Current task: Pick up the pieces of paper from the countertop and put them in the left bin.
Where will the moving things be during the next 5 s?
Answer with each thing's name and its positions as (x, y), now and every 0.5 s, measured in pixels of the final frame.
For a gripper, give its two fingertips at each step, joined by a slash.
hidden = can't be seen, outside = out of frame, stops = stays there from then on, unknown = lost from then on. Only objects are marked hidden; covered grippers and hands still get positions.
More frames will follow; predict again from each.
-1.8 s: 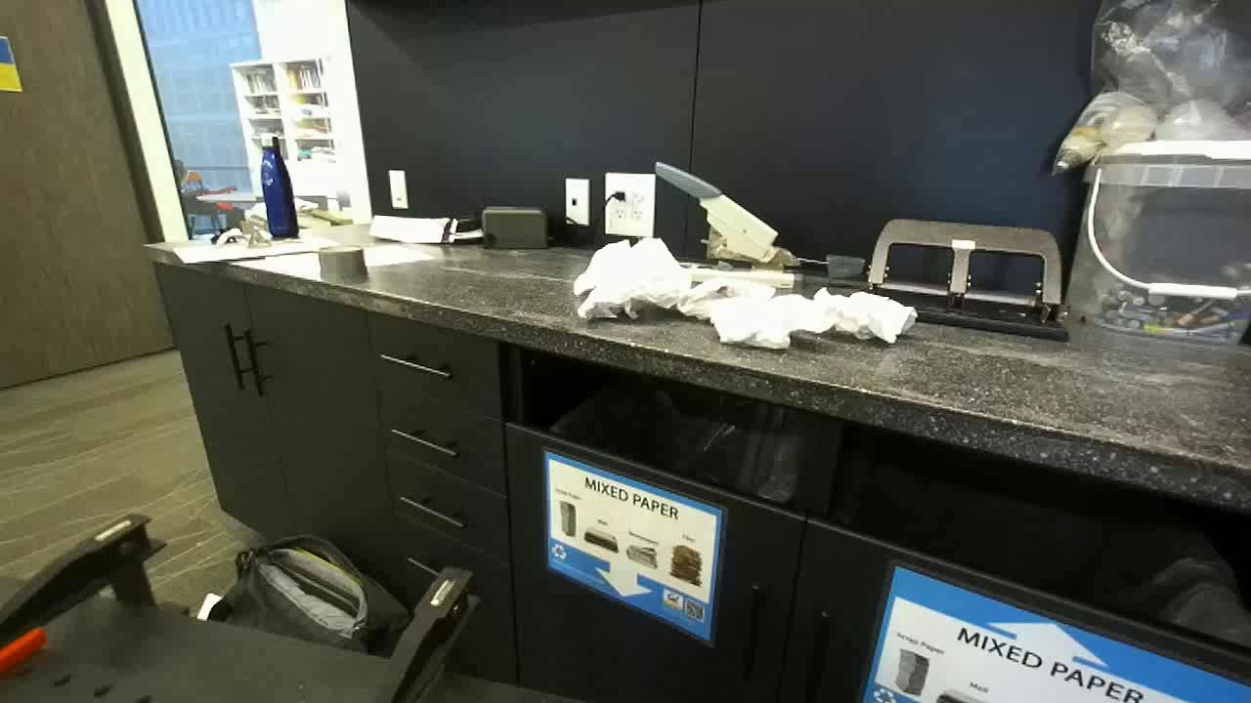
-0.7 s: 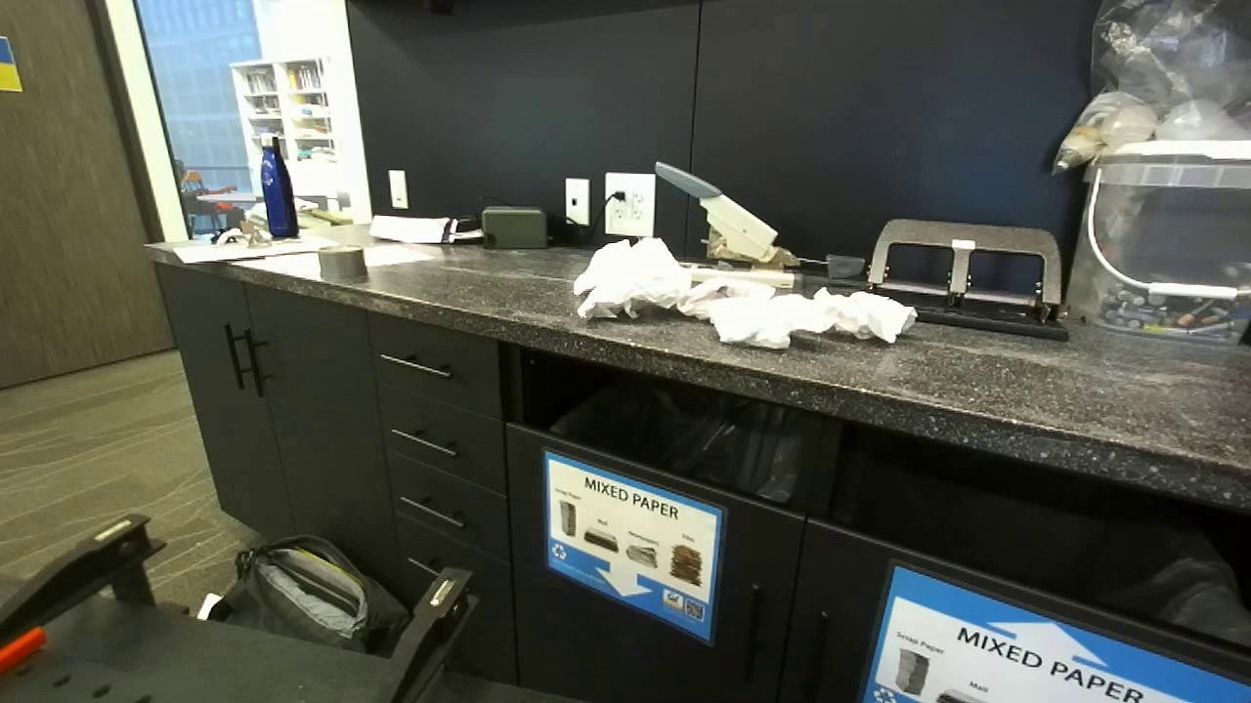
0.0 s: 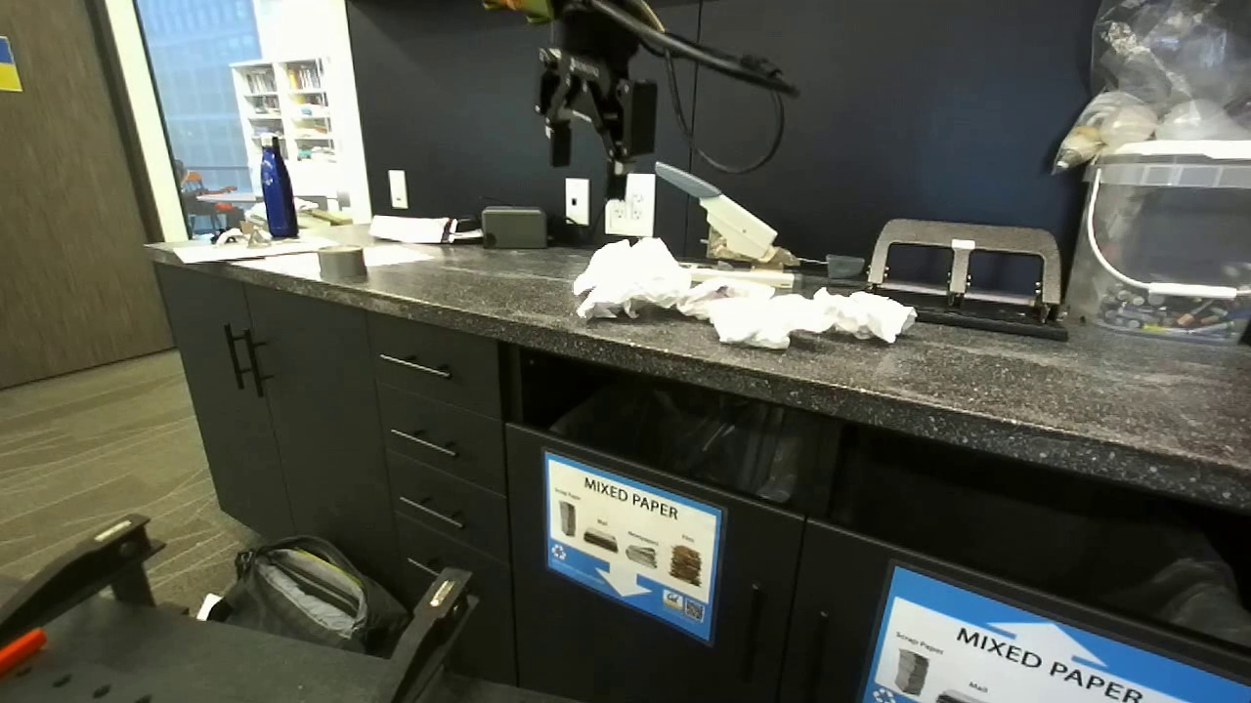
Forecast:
crumpled white paper: (766, 318) (766, 318) (766, 318) (766, 318) (766, 320) (761, 331) (755, 342) (692, 406) (621, 479) (574, 519) (591, 477)
gripper: (618, 197)/(565, 169) (714, 267)/(672, 240) (761, 306)/(725, 280) (751, 317)/(719, 291) (763, 332)/(736, 310) (764, 342)/(754, 335) (757, 359)/(747, 355) (658, 425)/(644, 419) (569, 528)/(553, 522) (586, 536)/(578, 535) (597, 499)/(590, 498)

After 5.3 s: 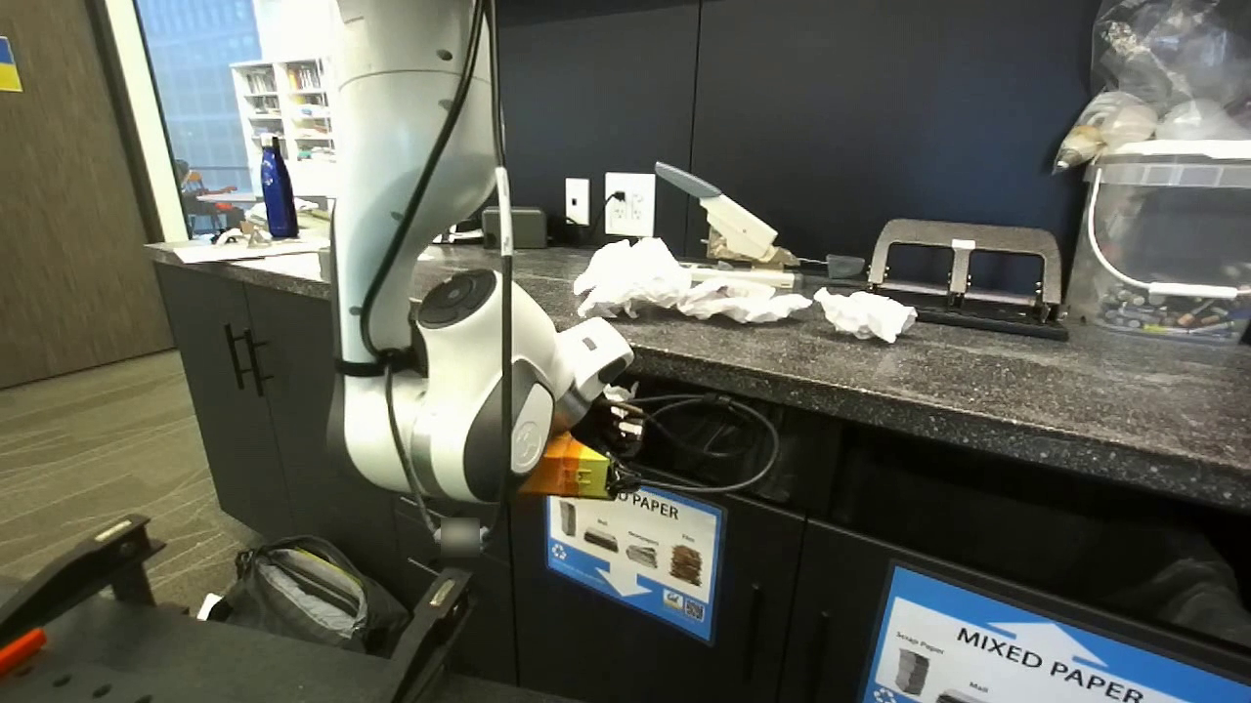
crumpled white paper: (614, 434) (649, 429) (667, 432) (670, 430) hidden hidden hidden hidden hidden hidden hidden
gripper: (620, 457)/(613, 457) (661, 422)/(654, 421) (677, 426)/(671, 425) (686, 435)/(666, 431) (683, 440)/(636, 428) (648, 433)/(596, 417) (640, 433)/(585, 410) (725, 304)/(668, 281) (896, 191)/(827, 175) (851, 256)/(800, 238) (867, 293)/(824, 275)

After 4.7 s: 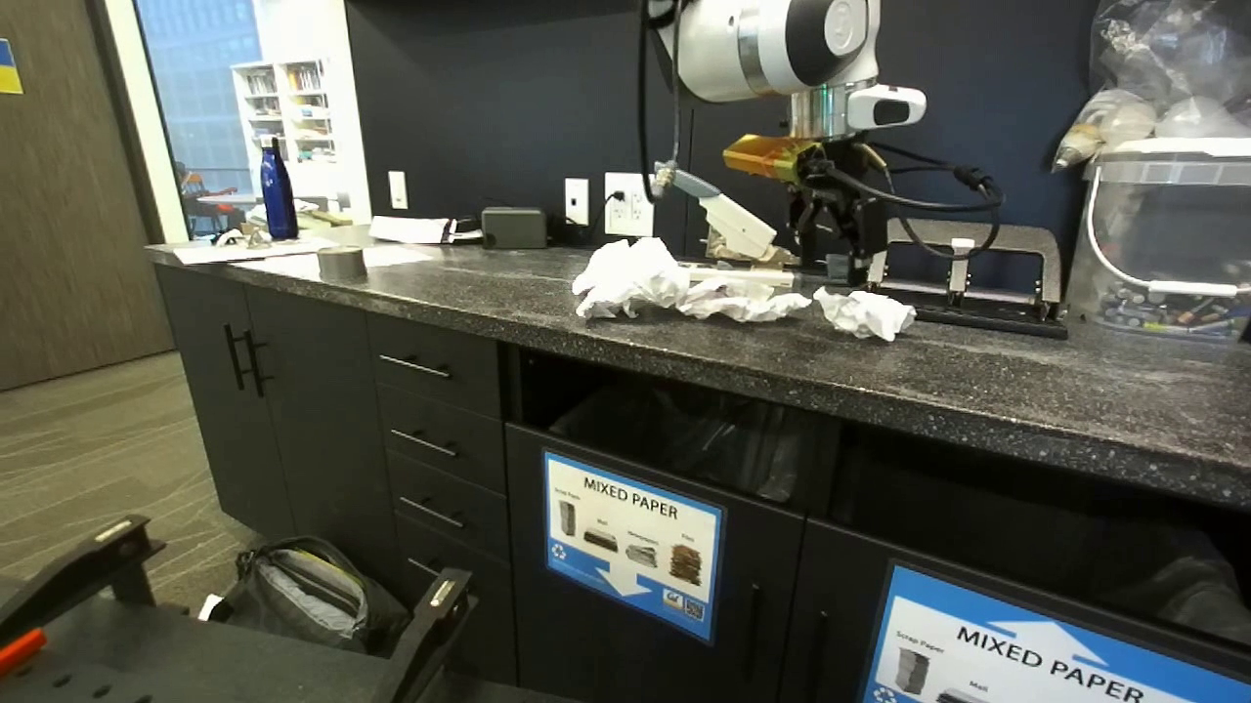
crumpled white paper: (864, 314) (864, 314) (876, 319) (884, 320) (871, 320) (838, 324) (794, 334) (750, 345) (686, 403) (632, 462) (625, 441)
gripper: (857, 283)/(811, 264) (874, 303)/(833, 284) (888, 327)/(851, 310) (881, 336)/(868, 330) (870, 334)/(863, 331) (829, 336)/(821, 333) (795, 343)/(786, 340) (757, 353)/(748, 349) (658, 428)/(649, 424) (627, 487)/(617, 484) (611, 468)/(602, 466)

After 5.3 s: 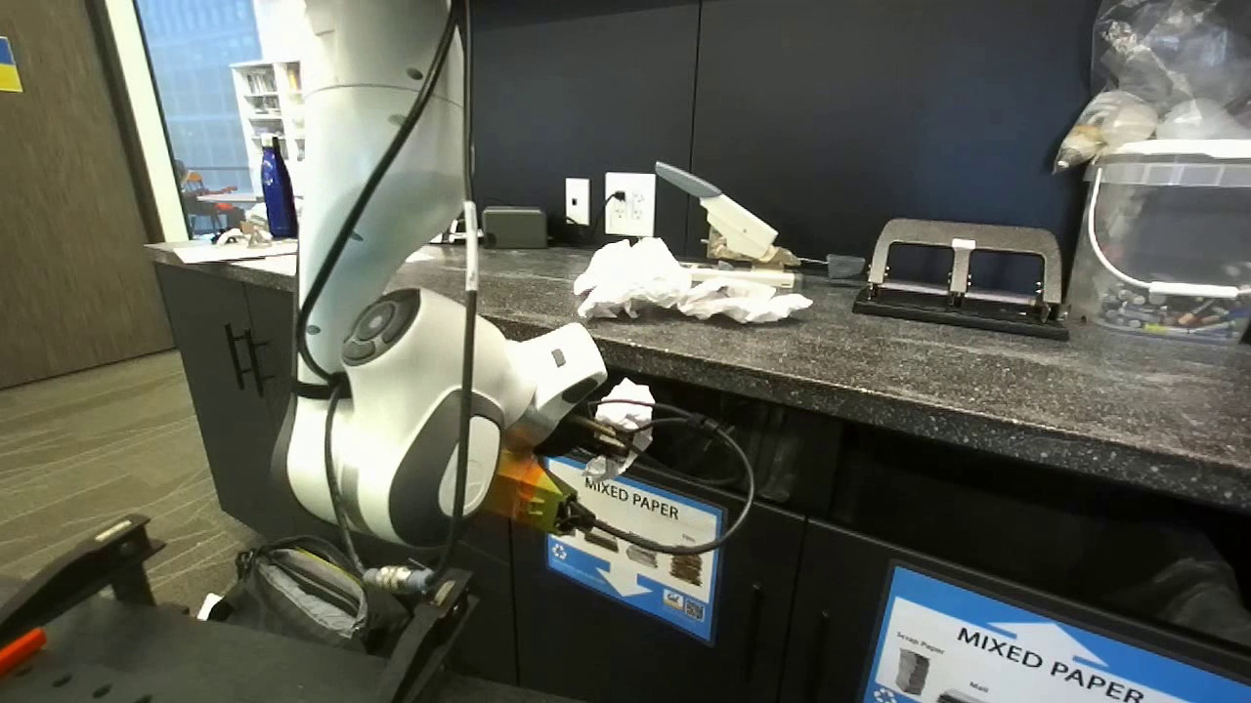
crumpled white paper: (620, 428) (628, 432) (636, 436) (645, 437) (652, 437) (651, 464) (625, 437) (625, 426) (631, 420) (649, 424) hidden
gripper: (617, 453)/(609, 451) (638, 461)/(630, 458) (642, 459)/(635, 457) (642, 459)/(635, 457) (648, 458)/(640, 456) (638, 495)/(630, 493) (611, 464)/(603, 462) (613, 446)/(605, 443) (629, 428)/(621, 426) (664, 431)/(635, 423) (687, 432)/(635, 418)

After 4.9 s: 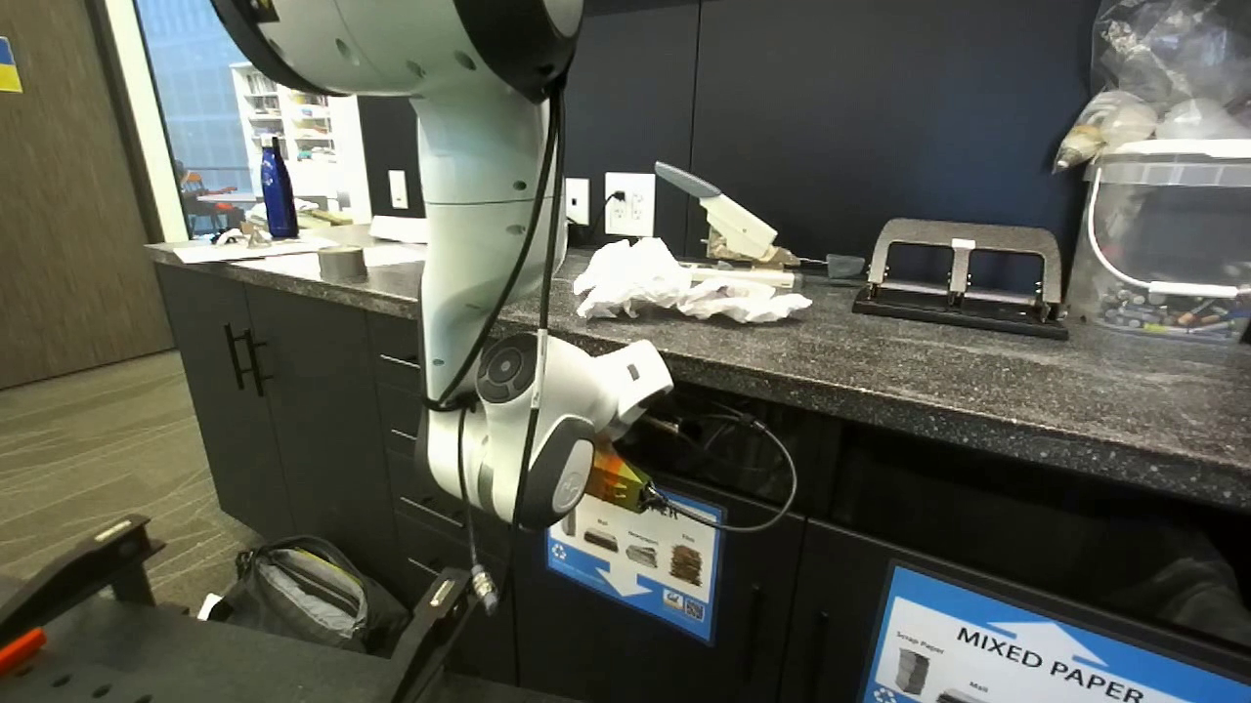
crumpled white paper: (639, 269) (639, 269) (639, 269) (639, 269) (639, 269) (644, 271) (653, 274) (663, 277) (676, 278) (693, 275) (708, 269)
crumpled white paper: (741, 299) (741, 299) (741, 299) (741, 299) (741, 299) (741, 299) (747, 299) (754, 300) (768, 302) (784, 305) (784, 305)
gripper: (686, 434)/(635, 421) (660, 435)/(607, 420) (620, 421)/(561, 404) (649, 300)/(583, 294) (647, 263)/(580, 267) (665, 255)/(609, 272) (667, 260)/(614, 278) (668, 274)/(641, 284) (670, 281)/(665, 283) (690, 267)/(684, 269) (723, 244)/(717, 246)

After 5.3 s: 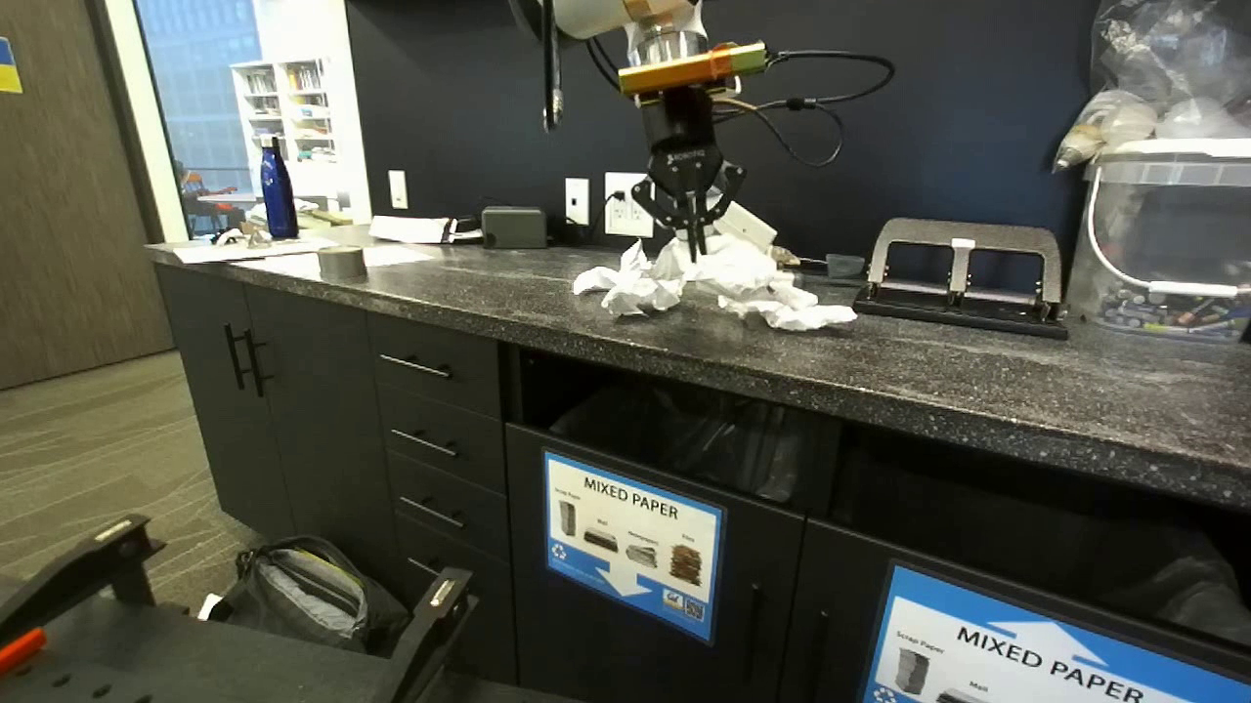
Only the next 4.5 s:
crumpled white paper: (717, 266) (633, 328) (592, 359) (574, 416) (583, 451) (609, 444) (631, 435) (654, 425) (684, 426) (700, 432)
gripper: (706, 259)/(702, 260) (619, 311)/(613, 310) (577, 333)/(569, 331) (541, 402)/(533, 400) (561, 447)/(555, 447) (589, 440)/(584, 440) (606, 452)/(602, 451) (630, 434)/(626, 433) (666, 431)/(662, 430) (689, 438)/(672, 434)

